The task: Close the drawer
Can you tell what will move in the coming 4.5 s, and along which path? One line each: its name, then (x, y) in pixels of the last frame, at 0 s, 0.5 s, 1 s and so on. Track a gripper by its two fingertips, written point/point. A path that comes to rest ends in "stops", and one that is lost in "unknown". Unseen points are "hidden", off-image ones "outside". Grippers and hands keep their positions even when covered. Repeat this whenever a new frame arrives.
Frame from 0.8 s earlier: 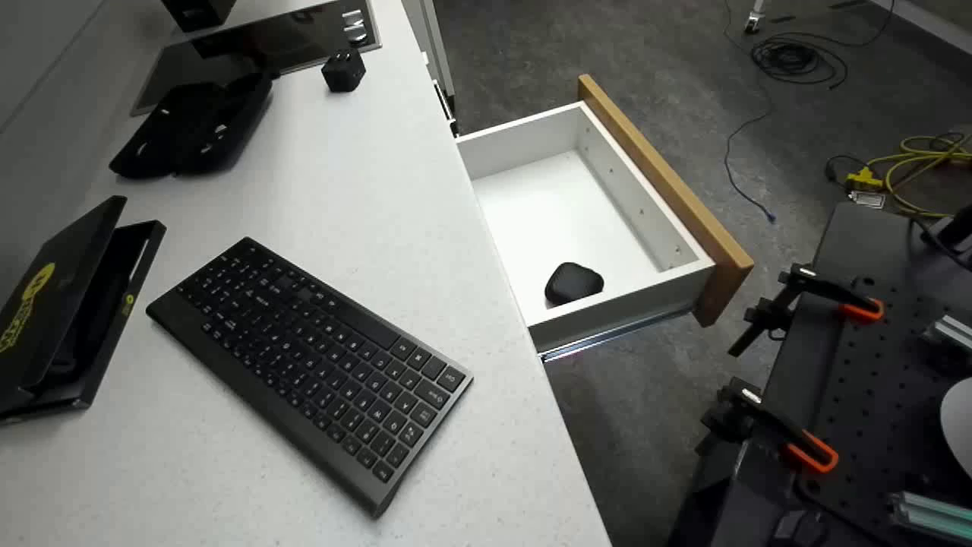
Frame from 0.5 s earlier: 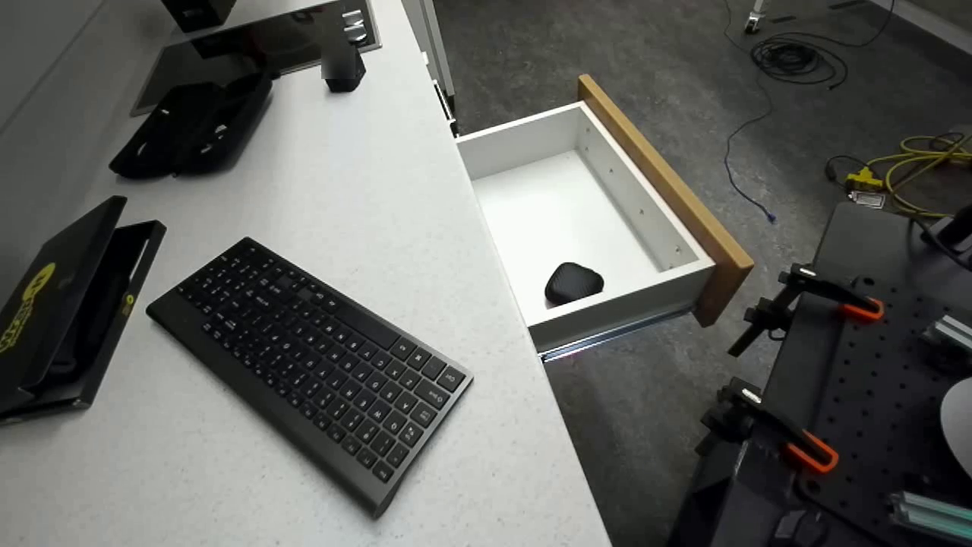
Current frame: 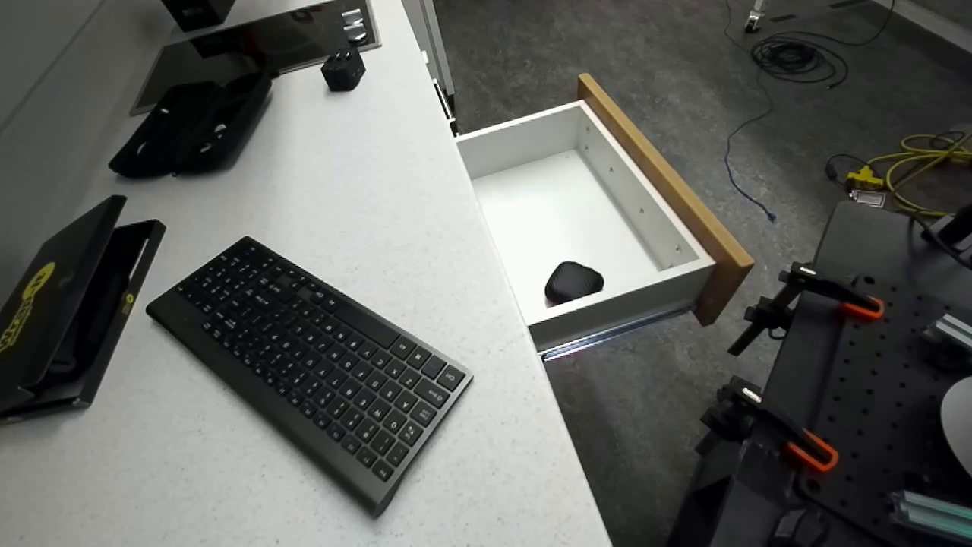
white drawer with wooden front: (595, 216) (595, 216) (595, 216) (595, 216) (595, 216) (595, 216) (585, 220) (518, 240) (473, 254) (459, 258)
black robot gripper: outside (697, 17)/(747, 0) (701, 51)/(751, 28) (707, 67)/(758, 36) (709, 97)/(760, 64) (666, 143)/(714, 116) (630, 158)/(676, 136) (577, 178)/(620, 152) (543, 192)/(585, 163) (532, 196)/(572, 167)

